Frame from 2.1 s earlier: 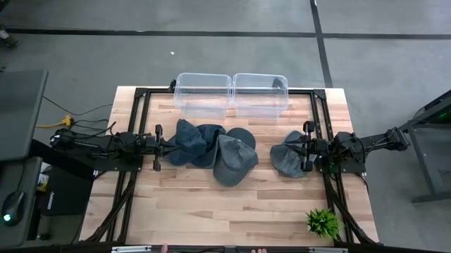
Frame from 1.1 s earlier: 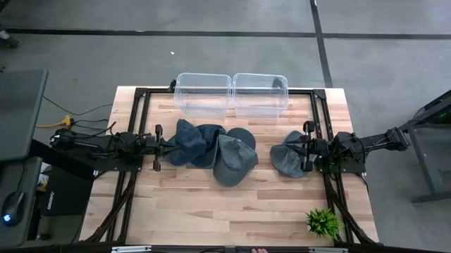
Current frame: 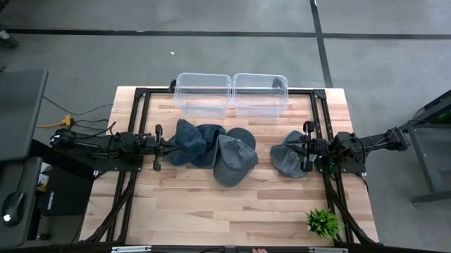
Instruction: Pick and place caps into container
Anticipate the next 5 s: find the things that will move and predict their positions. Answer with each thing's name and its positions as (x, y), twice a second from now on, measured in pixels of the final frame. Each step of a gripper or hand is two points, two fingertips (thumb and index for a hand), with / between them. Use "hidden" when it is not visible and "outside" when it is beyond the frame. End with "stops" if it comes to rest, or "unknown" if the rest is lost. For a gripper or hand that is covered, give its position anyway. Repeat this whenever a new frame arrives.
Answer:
robot's left gripper: (180, 148)/(180, 148) (180, 148)/(180, 148) (180, 147)/(180, 147) (180, 144)/(180, 144) (179, 135)/(180, 146) (175, 128)/(179, 140) (173, 129)/(179, 139) (172, 124)/(180, 134) (172, 124)/(180, 132) (177, 129)/(184, 137) (179, 132)/(187, 139)

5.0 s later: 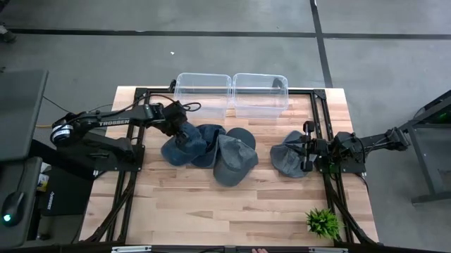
blue denim cap: (185, 143) (185, 144) (183, 144) (182, 144) (183, 139) (184, 135) (190, 125) (197, 115) (197, 103) (199, 93) (202, 84)
hand on the right: (249, 252)/(254, 249) (249, 252)/(254, 249) (249, 252)/(254, 249) (249, 252)/(254, 249) (249, 252)/(254, 249) (249, 252)/(254, 249) outside outside outside outside (173, 237)/(180, 221)
robot's left gripper: (179, 132)/(187, 139) (181, 131)/(188, 141) (182, 134)/(187, 140) (183, 139)/(183, 139) (181, 130)/(181, 130) (185, 130)/(185, 130) (190, 115)/(190, 115) (198, 110)/(198, 110) (198, 100)/(198, 100) (205, 85)/(205, 85) (208, 80)/(208, 80)

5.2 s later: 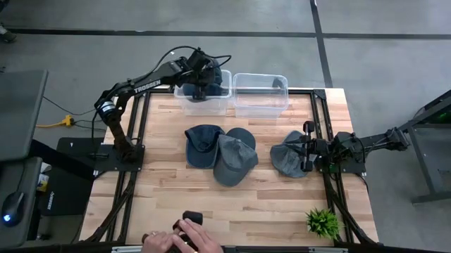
blue denim cap: (204, 80) (202, 85) (202, 89) (204, 92) (206, 95) stops
hand on the left: (173, 244)/(178, 230) (175, 251)/(178, 238) (179, 252)/(180, 242) outside outside outside outside outside outside outside outside
hand on the right: (173, 237)/(180, 221) (179, 242)/(185, 227) (185, 246)/(190, 233) outside outside outside outside outside outside outside outside
robot's left gripper: (205, 79)/(205, 79) (205, 88)/(205, 88) (205, 91)/(205, 91) (205, 89)/(205, 93) (201, 82)/(202, 92) (195, 89)/(197, 100) (184, 121)/(189, 130) (177, 135)/(185, 140) (182, 137)/(191, 138) (184, 135)/(192, 135) (187, 138)/(195, 137)

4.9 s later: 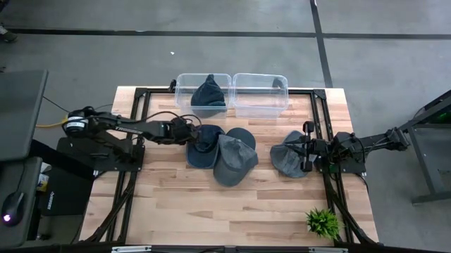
navy baseball cap: (204, 145) (204, 146) (201, 150) (196, 147) (198, 133) (198, 118) (196, 104) (194, 92) (193, 89) (191, 95) (193, 96)
robot's left gripper: (186, 137)/(195, 136) (190, 141)/(194, 141) (190, 144)/(191, 144) (186, 136)/(186, 137) (188, 122)/(189, 122) (194, 107)/(194, 107) (184, 90)/(185, 90) (182, 84)/(182, 84) (186, 82)/(186, 82) (190, 88)/(191, 89) (191, 89)/(191, 89)
robot's right gripper: (285, 145)/(285, 144) (285, 145)/(285, 144) (285, 145)/(285, 144) (285, 145)/(285, 144) (285, 145)/(285, 144) (285, 145)/(285, 144) (287, 143)/(287, 141) (289, 122)/(289, 120) (262, 105)/(264, 98) (235, 95)/(236, 82) (223, 94)/(223, 81)

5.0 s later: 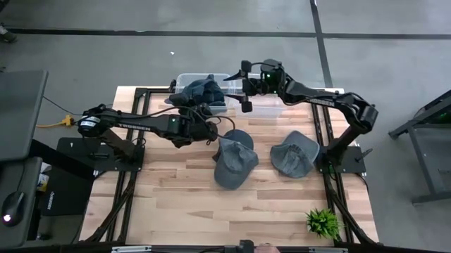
navy baseball cap: (193, 96) (193, 96) (194, 96) (196, 95) (200, 95) (206, 95) (211, 96) (215, 96) (216, 94) (214, 92) (214, 91)
hand on the right: (254, 252)/(257, 246) (247, 247)/(249, 238) (237, 245)/(239, 236) (234, 246)/(236, 238) (231, 248)/(234, 241) (230, 249)/(234, 242) (231, 248)/(236, 240) (234, 245)/(240, 235) (236, 241)/(246, 227) (240, 241)/(249, 226) (246, 248)/(252, 236)
robot's left gripper: (191, 89)/(191, 89) (191, 88)/(192, 89) (191, 88)/(192, 89) (193, 89)/(193, 89) (197, 88)/(197, 88) (203, 88)/(203, 88) (205, 88)/(205, 89) (204, 87)/(206, 90) (195, 80)/(198, 83) (182, 64)/(186, 68) (189, 69)/(192, 73)
robot's right gripper: (223, 94)/(223, 81) (219, 88)/(218, 74) (215, 90)/(213, 77) (213, 93)/(210, 80) (212, 96)/(209, 82) (212, 97)/(209, 86) (210, 90)/(210, 90) (210, 87)/(210, 87) (211, 83)/(211, 83) (213, 76)/(213, 76) (213, 81)/(213, 81)

